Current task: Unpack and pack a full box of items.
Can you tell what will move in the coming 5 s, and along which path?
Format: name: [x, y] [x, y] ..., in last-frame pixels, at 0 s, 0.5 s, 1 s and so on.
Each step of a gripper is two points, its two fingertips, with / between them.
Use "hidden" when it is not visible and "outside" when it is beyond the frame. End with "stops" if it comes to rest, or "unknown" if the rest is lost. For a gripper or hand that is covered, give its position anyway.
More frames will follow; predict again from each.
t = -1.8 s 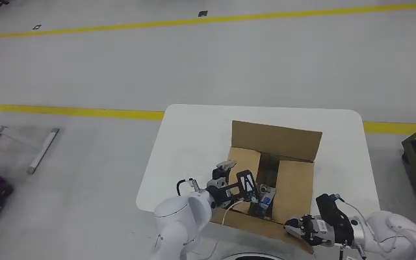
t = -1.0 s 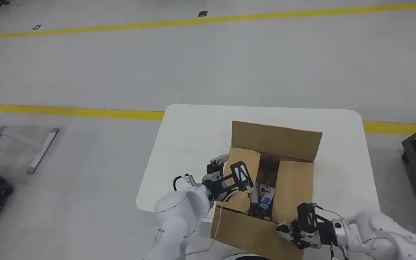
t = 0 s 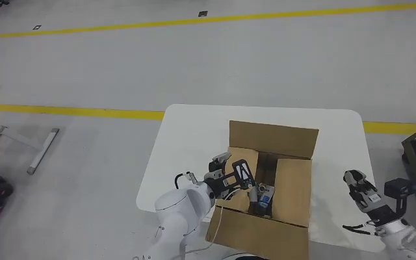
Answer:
cardboard box: [266, 187] [266, 187] [266, 187] [266, 187] [266, 187] [265, 187] [264, 185] [263, 182] [271, 183] [278, 181] [278, 181]
clear water bottle with blue label: [266, 194] [266, 194] [266, 194] [266, 194] [266, 194] [266, 194] [264, 193] [261, 191] [268, 192] [275, 191] [275, 191]
small white spray bottle: [253, 191] [253, 191] [253, 191] [253, 191] [253, 191] [253, 191] hidden [250, 180] [256, 179] [261, 181] [261, 181]
coiled white cable: [263, 188] [263, 188] [263, 188] [263, 188] [263, 188] [262, 188] [260, 187] [260, 184] [266, 184] [271, 185] [271, 185]
left gripper: [231, 153]/[248, 176] [231, 153]/[248, 176] [237, 151]/[254, 173] [240, 152]/[257, 176] [245, 153]/[263, 174] [248, 154]/[267, 173] [244, 154]/[264, 171] [240, 156]/[261, 167] [233, 153]/[255, 159] [228, 151]/[252, 155] [232, 151]/[252, 160]
right gripper: [345, 174]/[348, 172] [335, 176]/[339, 174] [315, 183]/[318, 181] [317, 182]/[320, 180] [324, 180]/[328, 178] [329, 178]/[332, 176] [328, 177]/[331, 175] [326, 177]/[329, 175] [326, 169]/[329, 168] [327, 159]/[330, 157] [326, 151]/[330, 149]

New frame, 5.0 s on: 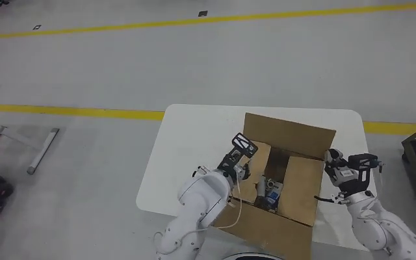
cardboard box: [278, 181] [278, 181] [270, 177] [268, 177] [268, 177] [266, 174] [263, 174] stops
clear water bottle with blue label: [275, 191] [275, 191] [271, 188] [268, 187] [267, 188] [267, 186] stops
small white spray bottle: [261, 181] [261, 181] hidden [255, 179] [254, 179] [253, 179] stops
coiled white cable: [271, 185] [271, 185] [266, 182] [264, 181] [264, 181] [263, 180] [261, 179] stops
left gripper: [232, 151]/[252, 160] [257, 157]/[273, 177] [250, 157]/[269, 174] [242, 153]/[264, 168] [233, 156]/[255, 161] [216, 151]/[237, 151] [200, 146]/[225, 162] [188, 144]/[214, 159] [186, 146]/[211, 163] [190, 148]/[214, 166] [190, 148]/[214, 164]
right gripper: [326, 151]/[330, 149] [339, 168]/[343, 166] [315, 165]/[319, 163] [313, 164]/[317, 162] [315, 164]/[318, 162] [311, 155]/[315, 153] [319, 154]/[323, 152] [326, 156]/[329, 155] stops

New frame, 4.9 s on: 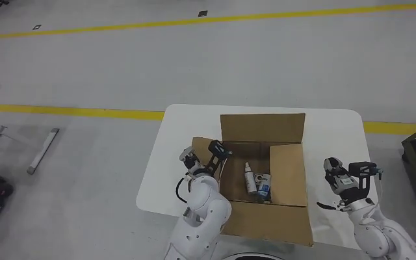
cardboard box: [262, 174] [262, 174] [262, 174] [262, 174] [262, 174] [262, 174] [262, 174] [263, 174] [264, 174] [268, 174] [272, 174]
left gripper: [191, 147]/[214, 164] [187, 150]/[211, 164] [202, 151]/[225, 167] [228, 151]/[252, 173] [255, 151]/[279, 179] [265, 159]/[289, 182] [272, 166]/[294, 183] [278, 169]/[294, 180] [284, 173]/[295, 177] [292, 175]/[301, 176] [300, 175]/[307, 174]
right gripper: [326, 159]/[329, 158] [325, 160]/[328, 158] [327, 161]/[330, 159] [330, 162]/[334, 160] [334, 163]/[337, 161] [337, 165]/[340, 163] [335, 169]/[338, 167] [327, 174]/[330, 172] [318, 178]/[321, 176] [311, 180]/[314, 178] [330, 172]/[333, 170]

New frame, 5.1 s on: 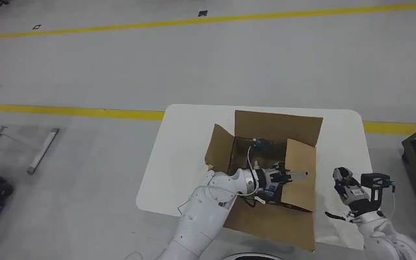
left gripper: [301, 175]/[308, 174] [324, 183]/[332, 184] [349, 202]/[357, 205] [354, 204]/[361, 207] [353, 204]/[360, 207] [345, 195]/[353, 199] [332, 178]/[342, 185] [320, 161]/[331, 171] [285, 167]/[298, 183] [283, 170]/[300, 188] [270, 175]/[290, 190]
right gripper: [335, 170]/[338, 168] [363, 170]/[367, 168] [375, 167]/[379, 171] [376, 164]/[379, 171] [367, 165]/[369, 173] [360, 166]/[362, 173] [354, 168]/[357, 172] [349, 170]/[352, 171] stops

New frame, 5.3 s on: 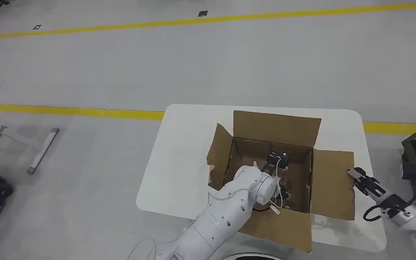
clear water bottle with blue label: [273, 186] [272, 186] hidden hidden hidden [279, 179] [291, 171] [267, 164] [244, 158] [219, 159] [194, 173]
left gripper: [266, 181]/[288, 194] [266, 181]/[288, 194] [265, 182]/[284, 193] [263, 183]/[280, 192] [264, 183]/[277, 190] [270, 180]/[284, 187] [283, 172]/[298, 177] [258, 167]/[275, 171] [233, 162]/[253, 164] [209, 164]/[229, 165] [185, 176]/[203, 177]
right gripper: [347, 170]/[350, 172] [345, 171]/[348, 172] [344, 172]/[347, 173] [343, 172]/[346, 174] [343, 172]/[345, 174] [344, 170]/[347, 171] [349, 160]/[352, 161] [347, 161]/[350, 163] [346, 162]/[348, 164] stops

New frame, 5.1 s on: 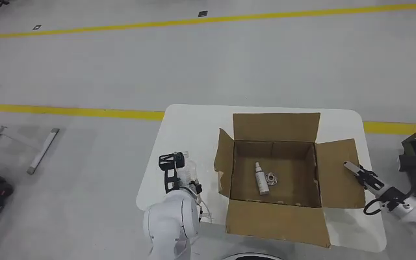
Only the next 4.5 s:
cardboard box: [276, 172] [276, 172] [276, 172] [278, 171] [285, 168] stops
clear water bottle with blue label: [188, 175] [192, 175] [193, 177] [192, 189] hidden hidden hidden hidden hidden [192, 194]
small white spray bottle: [261, 179] [261, 179] [261, 179] [262, 178] [269, 175] stops
coiled white cable: [271, 179] [271, 179] [271, 179] [273, 178] [279, 176] stops
left gripper: [180, 178]/[198, 179] [184, 179]/[201, 180] [185, 180]/[202, 182] [184, 191]/[200, 192] [186, 194]/[201, 196] [183, 192]/[200, 196] [185, 192]/[202, 196] [180, 188]/[205, 194] [176, 184]/[205, 191] [174, 175]/[207, 181]
right gripper: [344, 163]/[346, 165] [348, 162]/[351, 164] [348, 164]/[351, 166] [348, 167]/[351, 169] [355, 166]/[358, 168] [358, 167]/[360, 169] [357, 168]/[359, 170] [358, 163]/[361, 170] [384, 150]/[387, 157] [330, 156]/[334, 156]

